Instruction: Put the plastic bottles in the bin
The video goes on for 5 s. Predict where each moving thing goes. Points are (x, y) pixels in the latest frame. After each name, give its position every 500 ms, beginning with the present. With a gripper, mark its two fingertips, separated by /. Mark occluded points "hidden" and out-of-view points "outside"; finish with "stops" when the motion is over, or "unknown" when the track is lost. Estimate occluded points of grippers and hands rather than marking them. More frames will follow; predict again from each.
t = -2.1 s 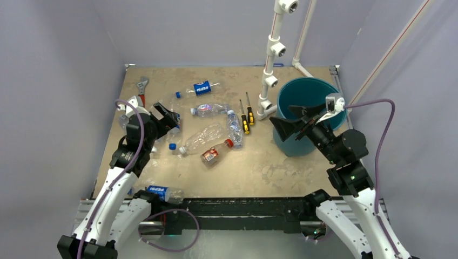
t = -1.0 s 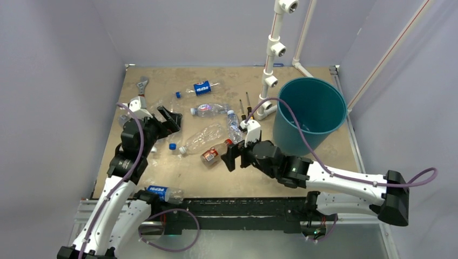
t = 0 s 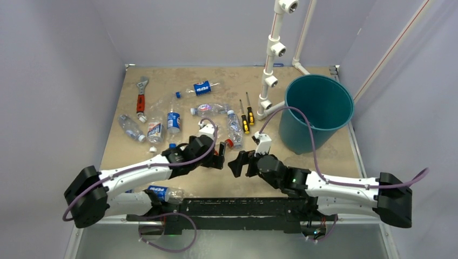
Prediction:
red-capped plastic bottle: (217, 153) (217, 153) (218, 150) (219, 142) (212, 126) (217, 130) (216, 131) (221, 129) (255, 114) (307, 88) (313, 91)
robot's left gripper: (203, 154)/(223, 159) (205, 153)/(222, 159) (209, 158)/(221, 162) (210, 150)/(220, 153) (208, 130)/(216, 138) (215, 134)/(222, 145) (215, 133)/(221, 145) (214, 132)/(221, 144) (200, 121)/(216, 140) (180, 115)/(201, 125) (183, 118)/(205, 126)
robot's right gripper: (229, 163)/(247, 158) (228, 165)/(244, 157) (227, 166)/(242, 157) (232, 165)/(241, 155) (225, 137)/(236, 121) (214, 123)/(230, 111) (213, 124)/(227, 114) (213, 122)/(221, 116) (242, 106)/(251, 100) (312, 75)/(326, 77) (316, 78)/(327, 82)

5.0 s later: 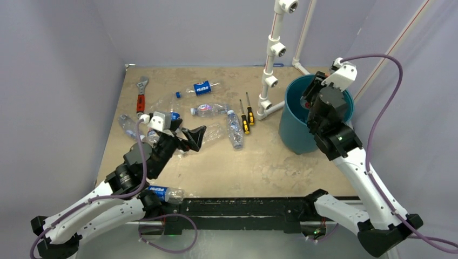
robot's left gripper: (183, 118)/(205, 126) (179, 120)/(202, 127) (174, 121)/(198, 123) (188, 125)/(212, 128) (186, 131)/(208, 131) (193, 138)/(212, 138) (203, 146)/(218, 147) (196, 133)/(217, 133) (197, 134)/(217, 134) (203, 135)/(217, 135) (207, 130)/(214, 130)
robot's right gripper: (315, 78)/(327, 83) (299, 84)/(320, 93) (279, 95)/(299, 85) (259, 125)/(270, 112) (253, 138)/(261, 123) (255, 142)/(262, 124) (254, 143)/(261, 126) stops

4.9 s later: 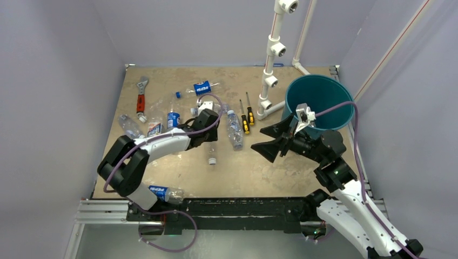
large clear unlabelled bottle: (212, 141) (201, 116) (195, 108) (190, 105) (192, 104) (207, 108) (231, 121) (230, 126) (223, 131) (226, 132) (233, 134)
robot's left gripper: (207, 134)/(214, 134) (198, 110)/(205, 108) (194, 101)/(198, 100) (190, 98)/(192, 98) (188, 99)/(191, 99) (167, 98)/(187, 98) (196, 109)/(211, 132) (221, 115)/(223, 143) (226, 119)/(223, 144) (224, 125)/(222, 137) (229, 124)/(229, 138)
robot's right gripper: (252, 144)/(260, 130) (249, 139)/(254, 123) (223, 138)/(229, 123) (209, 136)/(216, 125) (203, 137)/(206, 131) (227, 131)/(232, 126) (249, 147)/(255, 141) (249, 150)/(254, 144) (243, 152)/(248, 146) (244, 151)/(249, 144) (262, 145)/(275, 121)

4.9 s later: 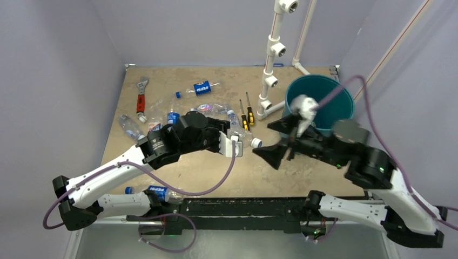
large clear unlabelled bottle: (232, 134) (240, 134) (243, 133) (247, 131) (302, 106) (310, 100) (308, 102) (303, 117) stops
robot's left gripper: (228, 123)/(228, 137) (244, 133)/(248, 146) (248, 136)/(252, 149) (243, 130)/(252, 150) (206, 116)/(224, 132) (208, 120)/(228, 131) (202, 124)/(222, 129) (199, 137)/(220, 135) (212, 140)/(232, 139) (226, 135)/(245, 132) (227, 137)/(245, 137)
robot's right gripper: (254, 148)/(268, 124) (268, 128)/(281, 109) (245, 117)/(256, 105) (250, 110)/(255, 105) (321, 80)/(328, 79) (331, 69)/(341, 73) (326, 75)/(333, 79) (310, 80)/(330, 91) (278, 113)/(294, 103) (273, 131)/(286, 118) (274, 132)/(287, 118)

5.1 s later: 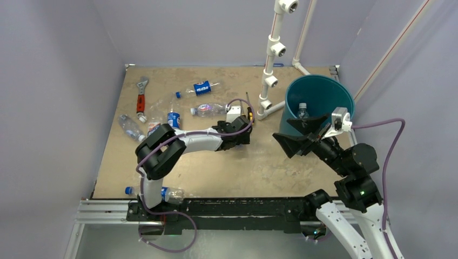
small clear white-capped water bottle: (235, 129) (232, 128) (223, 122) (233, 129) (234, 139) (234, 142) (235, 142) (233, 142) (233, 144) (233, 145) (234, 139)
robot's left gripper: (227, 137)/(244, 137) (227, 138)/(237, 138) (218, 136)/(228, 137) (222, 141)/(228, 149) (221, 148)/(224, 160) (221, 149)/(225, 161) (222, 149)/(226, 161) (221, 149)/(225, 161) (221, 151)/(224, 163) (222, 152)/(225, 164) (229, 146)/(233, 157)
robot's right gripper: (274, 132)/(287, 118) (274, 132)/(287, 119) (271, 131)/(283, 117) (262, 131)/(269, 115) (264, 129)/(268, 110) (249, 133)/(251, 114) (242, 126)/(244, 112) (247, 131)/(249, 113) (245, 130)/(244, 116) (246, 130)/(245, 121) (246, 120)/(246, 113)

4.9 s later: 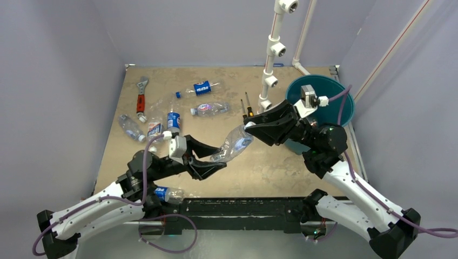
small clear white-capped water bottle: (233, 144) (237, 125) (238, 116) (246, 116) (268, 110) (295, 102) (308, 103) (305, 115) hidden hidden hidden
robot's left gripper: (224, 150)/(227, 162) (227, 131)/(233, 141) (221, 125)/(229, 134) (214, 118)/(231, 138) (190, 112)/(210, 130) (185, 115)/(207, 130) (187, 118)/(208, 131) (188, 121)/(209, 134) (185, 120)/(207, 131) (172, 125)/(197, 124) (168, 124)/(189, 121)
robot's right gripper: (246, 127)/(245, 120) (250, 98)/(251, 95) (250, 92)/(253, 93) (255, 93)/(259, 92) (312, 76)/(318, 76) (331, 80)/(340, 83) (318, 76)/(327, 80) (309, 82)/(328, 91) (287, 92)/(307, 89) (253, 137)/(260, 124) (253, 148)/(258, 132)

